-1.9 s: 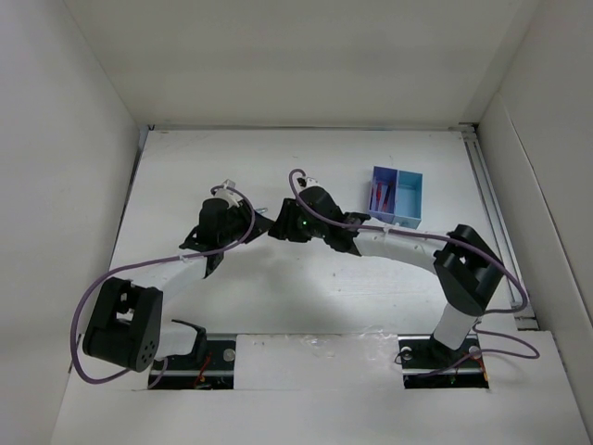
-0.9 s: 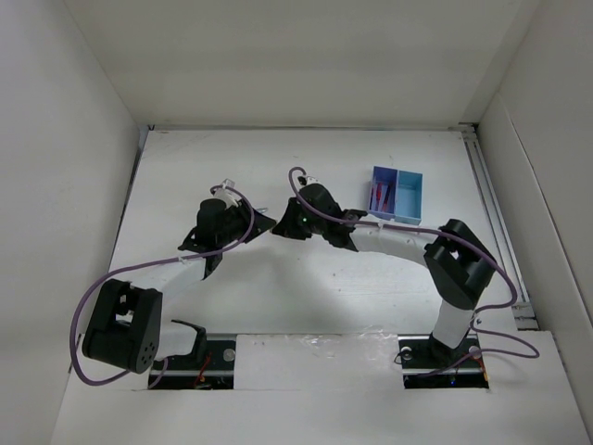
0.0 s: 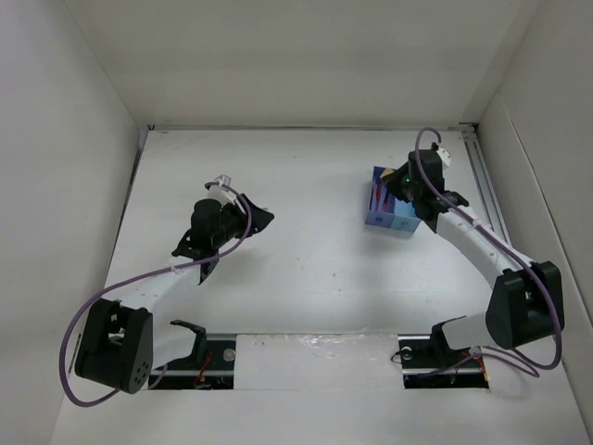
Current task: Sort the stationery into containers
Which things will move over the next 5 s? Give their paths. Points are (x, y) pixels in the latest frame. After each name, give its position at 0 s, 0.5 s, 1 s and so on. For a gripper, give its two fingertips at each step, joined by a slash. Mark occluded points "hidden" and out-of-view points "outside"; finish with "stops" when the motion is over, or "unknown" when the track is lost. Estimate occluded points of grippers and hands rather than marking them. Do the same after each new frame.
small yellow eraser: (388, 173) (406, 192) hidden hidden hidden hidden hidden hidden hidden hidden hidden
light blue utility knife: (248, 214) (248, 214) (248, 214) (248, 214) (248, 214) (249, 215) (250, 216) (246, 224) (246, 218) (252, 221) (275, 231)
left gripper: (274, 215)/(271, 220) (262, 216)/(258, 223) (241, 217)/(238, 228) (239, 217)/(242, 232) (243, 216)/(235, 229) (242, 216)/(235, 226) (240, 214)/(236, 222) (237, 214)/(234, 219) (237, 207)/(234, 212) (244, 207)/(241, 213) (272, 216)/(270, 220)
right gripper: (381, 179)/(387, 177) (400, 196)/(406, 194) (400, 197)/(406, 198) (387, 199)/(394, 204) (363, 204)/(375, 209) (361, 205)/(373, 210) (358, 205)/(370, 211) (355, 207)/(367, 212) (349, 209)/(361, 215) (325, 217)/(340, 222) (308, 226)/(326, 229)

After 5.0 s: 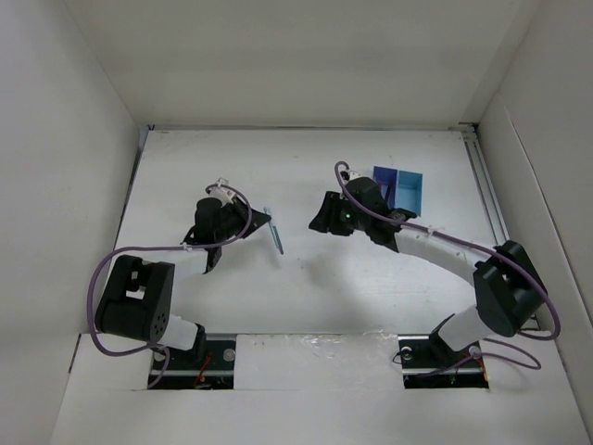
light blue utility knife: (274, 231) (283, 230) (285, 232) (291, 224) (366, 189) (409, 194) (408, 200) (404, 199) hidden (407, 196) (407, 196)
left gripper: (271, 216)/(270, 220) (283, 215)/(281, 219) (285, 218)/(282, 221) (283, 210)/(280, 213) (275, 207)/(272, 210) (275, 209)/(272, 213) (275, 209)/(272, 213) (273, 210)/(270, 214) (257, 212)/(253, 221) (234, 223)/(239, 233) (226, 218)/(232, 227)
right gripper: (309, 226)/(327, 229) (284, 235)/(297, 234) (279, 233)/(288, 231) (284, 224)/(292, 224) (363, 184)/(369, 186) (405, 185)/(412, 189) (402, 190)/(412, 195) (396, 192)/(411, 198) (369, 190)/(378, 197) (338, 208)/(348, 212) (331, 209)/(340, 215)

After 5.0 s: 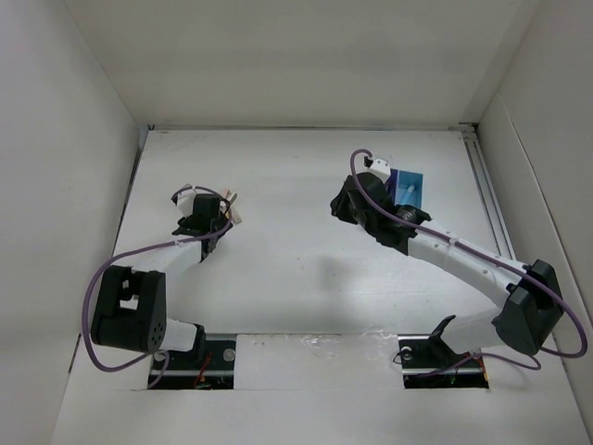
yellow and black utility knife: hidden (221, 227) (225, 227) (233, 228) (244, 224) (257, 219) (271, 216) (282, 222) (287, 224) stops
left gripper: (225, 217)/(232, 226) (221, 219)/(229, 223) (223, 223)/(232, 224) (229, 227)/(237, 225) (243, 221)/(247, 222) (259, 215)/(259, 218) (275, 212)/(272, 217) (284, 216)/(282, 221) (289, 218)/(286, 223) stops
right gripper: (331, 209)/(340, 215) (331, 206)/(339, 215) (331, 206)/(338, 215) (331, 206)/(338, 215) (323, 207)/(332, 216) (314, 208)/(325, 216) (302, 209)/(316, 217) (289, 213)/(302, 218) (282, 214)/(295, 218) (283, 203)/(295, 211) (282, 204)/(294, 212)

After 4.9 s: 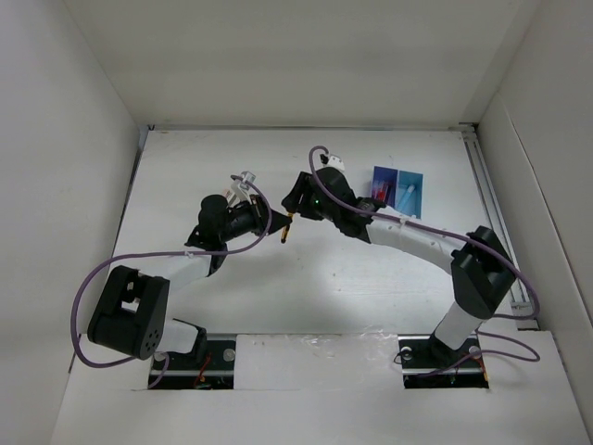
yellow and black utility knife: (287, 225) (288, 226) (299, 222) (373, 198) (410, 195) (409, 199) (407, 201) (404, 206) hidden hidden hidden
left gripper: (292, 219)/(289, 222) (293, 220)/(290, 223) (300, 220)/(296, 225) (300, 224)/(296, 229) (299, 226)/(296, 231) (299, 225)/(296, 230) (298, 226)/(295, 230) (285, 221)/(281, 227) (254, 215)/(254, 221) (232, 220)/(246, 214) (232, 220)/(244, 215)
right gripper: (282, 203)/(294, 211) (282, 209)/(292, 216) (294, 206)/(301, 212) (370, 192)/(377, 197) (402, 189)/(411, 193) (395, 190)/(408, 193) (388, 191)/(402, 192) (378, 191)/(390, 195) (364, 191)/(373, 201) (343, 199)/(351, 208) (338, 201)/(347, 210)

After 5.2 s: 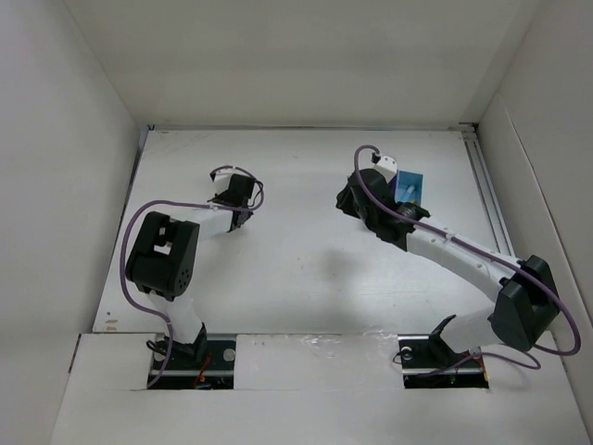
off-white rectangular eraser: hidden hidden (296, 229) (314, 235) (310, 231) (306, 227) (310, 226) (325, 215) hidden hidden hidden
left gripper: (232, 221)/(243, 216) (251, 225)/(259, 221) (298, 229)/(295, 234) (316, 236)/(312, 241) (312, 231)/(309, 236) (309, 224)/(305, 231) (312, 223)/(305, 233) (315, 219)/(304, 233) (315, 217)/(302, 233) (313, 217)/(299, 234) (311, 217)/(296, 234)
right gripper: (336, 201)/(346, 211) (323, 202)/(334, 211) (307, 216)/(325, 221) (310, 215)/(325, 220) (307, 218)/(320, 221) (303, 220)/(312, 222) (307, 218)/(313, 220) (323, 208)/(329, 211) (371, 195)/(376, 197) (406, 192)/(411, 195) (402, 197)/(408, 200)

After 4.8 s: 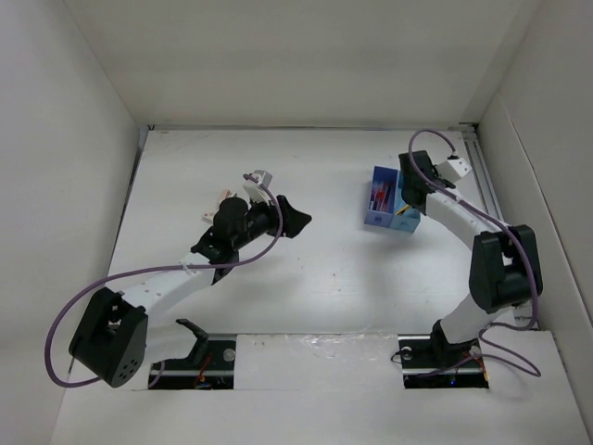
left gripper: (311, 217)/(296, 234) (310, 218)/(296, 235) (305, 215)/(293, 233) (279, 209)/(276, 225) (260, 203)/(261, 213) (238, 205)/(250, 210) (228, 203)/(247, 202) (225, 202)/(249, 196) (221, 208)/(246, 198) (221, 208)/(249, 196) (223, 203)/(248, 193)
right gripper: (404, 197)/(410, 199) (397, 197)/(406, 200) (396, 195)/(410, 200) (369, 188)/(378, 198) (342, 201)/(352, 211) (339, 200)/(349, 210) stops

